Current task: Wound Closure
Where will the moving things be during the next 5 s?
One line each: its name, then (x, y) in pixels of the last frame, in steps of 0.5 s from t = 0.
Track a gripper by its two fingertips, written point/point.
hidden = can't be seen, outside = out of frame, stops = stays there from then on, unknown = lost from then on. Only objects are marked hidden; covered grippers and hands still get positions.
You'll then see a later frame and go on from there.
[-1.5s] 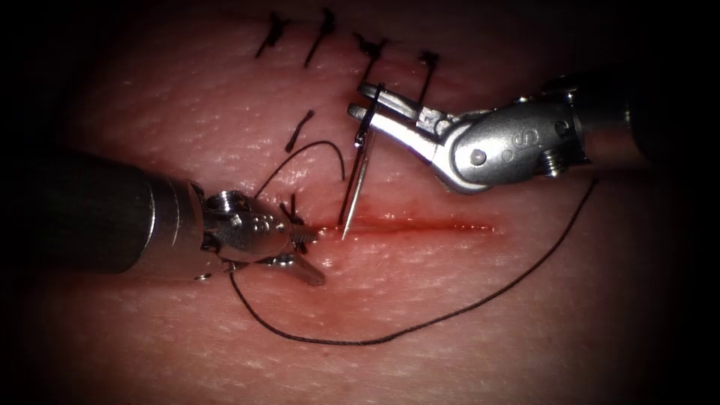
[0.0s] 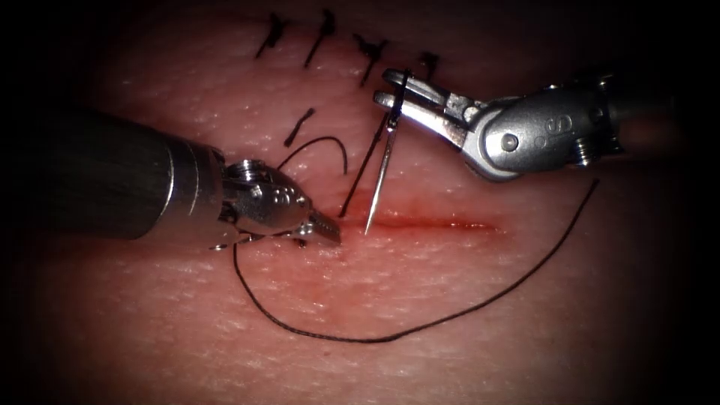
curved suture needle: (387, 152) (376, 157) (364, 162) (356, 165) (338, 162) (311, 176) (305, 200) (310, 202) (320, 195) (329, 188) (335, 182)
black suture thread: (388, 243) (374, 241) (360, 239) (347, 240) (336, 240) (328, 242) (326, 247) (337, 249) (348, 251) (359, 252) (363, 254)
left gripper: (340, 231)/(339, 243) (326, 230)/(324, 240) (313, 230)/(309, 237) (304, 225)/(299, 233) (296, 221)/(290, 231) (288, 220)/(282, 230) (280, 216)/(275, 232) (278, 205)/(277, 245) (295, 228)/(294, 258) (312, 251)/(310, 272) (318, 273)/(317, 288)
right gripper: (385, 74)/(374, 96) (372, 82)/(361, 103) (359, 89)/(349, 111) (345, 98)/(336, 120) (326, 103)/(319, 124) (305, 128)/(297, 146) (296, 154)/(289, 173) (305, 155)/(297, 173) (315, 146)/(306, 165) (325, 138)/(316, 157) (331, 127)/(321, 146)

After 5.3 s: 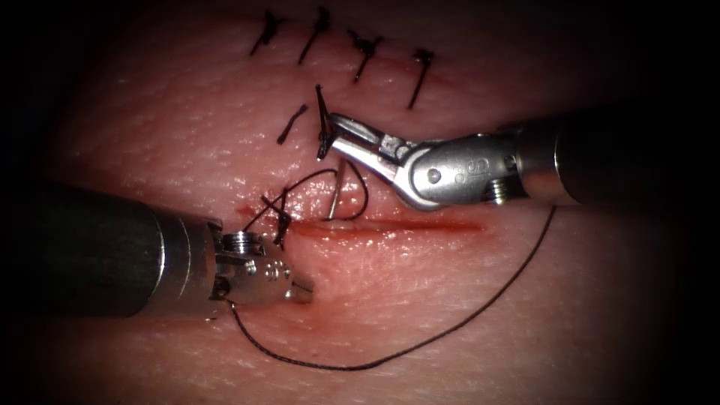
curved suture needle: (335, 180) (331, 174) (328, 172) (325, 170) (323, 168) (321, 168) (321, 173) (322, 185) (315, 198) (298, 213) (299, 215)
black suture thread: (360, 256) (352, 256) (345, 253) (338, 250) (333, 247) (332, 247) (331, 249) (331, 255) (325, 267) (304, 277) (300, 275)
left gripper: (313, 286)/(311, 299) (304, 290)/(302, 303) (301, 291)/(298, 304) (297, 293)/(294, 305) (294, 294)/(291, 306) (291, 294)/(288, 308) (287, 296)/(284, 309) (283, 298)/(280, 311) stops
right gripper: (331, 118)/(321, 136) (319, 110)/(312, 126) (315, 105)/(308, 122) (311, 101)/(304, 117) (308, 98)/(300, 115) (306, 103)/(298, 119) (305, 116)/(299, 129) (306, 140)/(301, 148) (301, 166)/(297, 173) (289, 211)/(285, 218) (291, 216)/(286, 223)

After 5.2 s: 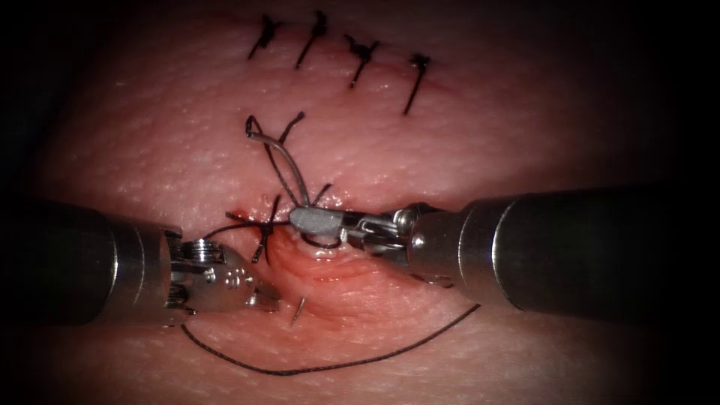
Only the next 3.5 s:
curved suture needle: (302, 213) (309, 191) (317, 177) (318, 177) (321, 170) (326, 176) (321, 198) (314, 220)
black suture thread: (302, 271) (303, 260) (321, 254) (324, 253) (327, 249) (329, 253) (322, 265) (313, 273)
right gripper: (294, 211)/(289, 219) (307, 165)/(285, 196) (330, 119)/(308, 150) (310, 104)/(288, 138) (303, 105)/(292, 124) (307, 123)/(304, 130) (302, 153)/(298, 159) (294, 190)/(290, 196)

